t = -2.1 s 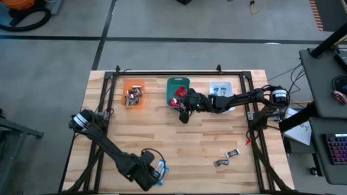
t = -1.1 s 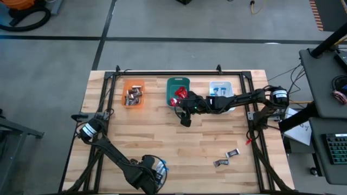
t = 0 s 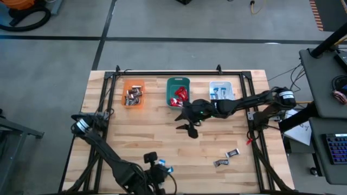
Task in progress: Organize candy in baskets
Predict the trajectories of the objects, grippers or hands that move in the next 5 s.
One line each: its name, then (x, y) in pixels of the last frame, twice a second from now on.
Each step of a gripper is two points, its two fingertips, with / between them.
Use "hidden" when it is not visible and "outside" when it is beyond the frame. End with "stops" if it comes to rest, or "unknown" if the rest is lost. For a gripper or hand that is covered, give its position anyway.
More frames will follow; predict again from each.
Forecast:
blue and white candy bar: (166, 172) (165, 159) (164, 146) (164, 146) (164, 146) (164, 145) (165, 144) (166, 142) hidden hidden hidden
robot's left gripper: (170, 170)/(170, 170) (166, 156)/(166, 157) (165, 145)/(165, 145) (166, 145)/(166, 145) (166, 143)/(166, 144) (166, 144)/(166, 144) (166, 144)/(166, 144) (167, 141)/(167, 142) (167, 137)/(168, 142) (165, 134)/(167, 141) (164, 133)/(167, 140)
robot's right gripper: (176, 128)/(175, 121) (180, 141)/(177, 134) (169, 147)/(166, 139) (164, 144)/(162, 137) (163, 142)/(163, 141) (165, 140)/(164, 139) (169, 148)/(165, 139) (167, 144)/(165, 140) (167, 139)/(167, 139) (212, 87)/(212, 87) (219, 89)/(221, 87)

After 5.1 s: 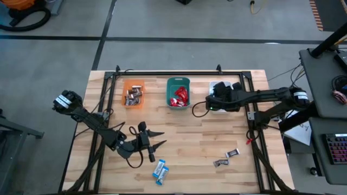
blue and white candy bar: (159, 168) (159, 168) (159, 168) hidden hidden hidden hidden (170, 157) (170, 140) (171, 119) (173, 116)
robot's left gripper: (164, 133)/(167, 140) (161, 151)/(162, 157) (154, 165)/(157, 169) (155, 165)/(159, 170) (156, 164)/(160, 169) (158, 165)/(160, 168) (159, 165)/(159, 165) (168, 158)/(168, 158) (166, 134)/(166, 134) (170, 116)/(170, 116) (171, 115)/(171, 115)
robot's right gripper: (218, 89)/(222, 87) (215, 92)/(220, 88) (211, 124)/(213, 120) (211, 129)/(212, 124) (211, 130)/(212, 125) (210, 130)/(212, 125) (211, 130)/(212, 126) (199, 135)/(199, 130) (190, 133)/(190, 128) (176, 118)/(179, 110) (173, 114)/(174, 109)

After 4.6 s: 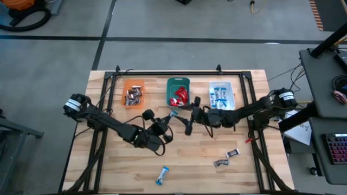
blue and white candy bar: (171, 115) (173, 116) (176, 116) (207, 105) (220, 101) hidden hidden hidden hidden (223, 99) (223, 99)
robot's left gripper: (170, 115)/(170, 116) (171, 115)/(171, 115) (172, 116)/(174, 118) (160, 103)/(162, 106) (151, 99)/(152, 102) (148, 99)/(149, 102) (151, 103)/(152, 105) (154, 105)/(155, 108) stops
robot's right gripper: (175, 116)/(178, 108) (173, 114)/(174, 112) (176, 113)/(176, 113) (199, 90)/(199, 90) (220, 87)/(220, 87) (219, 93)/(221, 91) (211, 101)/(214, 99) (219, 134)/(219, 130) (229, 152)/(228, 146) (232, 157)/(231, 150) (232, 157)/(231, 151)

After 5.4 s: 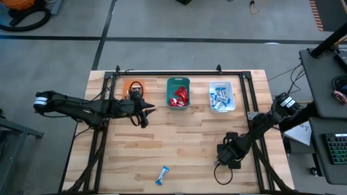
brown and silver chocolate bar: hidden hidden (181, 128) (177, 124) (171, 129) (169, 131) (168, 132) (167, 131) (166, 130) (165, 128) hidden
robot's left gripper: (155, 106)/(156, 109) (162, 113)/(162, 116) (173, 121)/(173, 124) (174, 121)/(174, 129) (174, 119)/(174, 122) (166, 127)/(166, 128) (168, 128)/(167, 135) (169, 129)/(167, 135) (168, 132)/(168, 133) (163, 125)/(163, 126) (138, 95)/(138, 96)
robot's right gripper: (231, 154)/(231, 153) (206, 142)/(206, 142) (183, 127)/(183, 127) (176, 121)/(176, 121) (176, 121)/(176, 121) (183, 122)/(183, 122) stops

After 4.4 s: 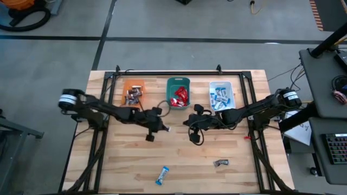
brown and silver chocolate bar: (165, 128) hidden hidden hidden hidden (135, 96) stops
robot's left gripper: (165, 128)/(165, 129) (142, 98)/(142, 99) (132, 91)/(133, 92) (131, 92)/(135, 94) (145, 109)/(147, 113) (149, 138)/(150, 143) (156, 159)/(158, 164) (158, 166)/(161, 174) (158, 170)/(160, 180) (158, 174)/(161, 183) (158, 174)/(160, 181)
robot's right gripper: (183, 123)/(183, 123) (183, 123)/(183, 123) (183, 123)/(183, 123) (185, 124)/(185, 123) (195, 125)/(195, 125) (202, 134)/(202, 134) (211, 147)/(211, 147) (214, 152)/(214, 152) stops

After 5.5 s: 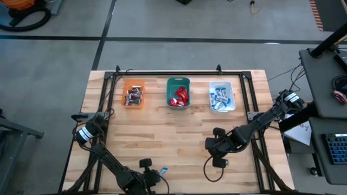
blue and white candy bar: (160, 175) (165, 158) (171, 148) (169, 144) (169, 141) (171, 137) (172, 134) (172, 135) (173, 134) hidden hidden
robot's left gripper: (159, 176)/(159, 177) (164, 158)/(164, 158) (172, 148)/(172, 148) (171, 143)/(171, 144) (171, 140)/(171, 140) (173, 137)/(173, 138) (174, 135)/(174, 135) (173, 133)/(174, 136) (172, 131)/(173, 135) (172, 131)/(173, 136) (171, 128)/(173, 133)
robot's right gripper: (212, 152)/(212, 151) (197, 153)/(197, 152) (189, 153)/(189, 153) (180, 142)/(180, 141) (177, 147)/(175, 137) (175, 138)/(174, 130) (174, 133)/(173, 131) (174, 134)/(174, 134) (175, 133)/(175, 133) (186, 114)/(186, 114) (217, 90)/(217, 90)

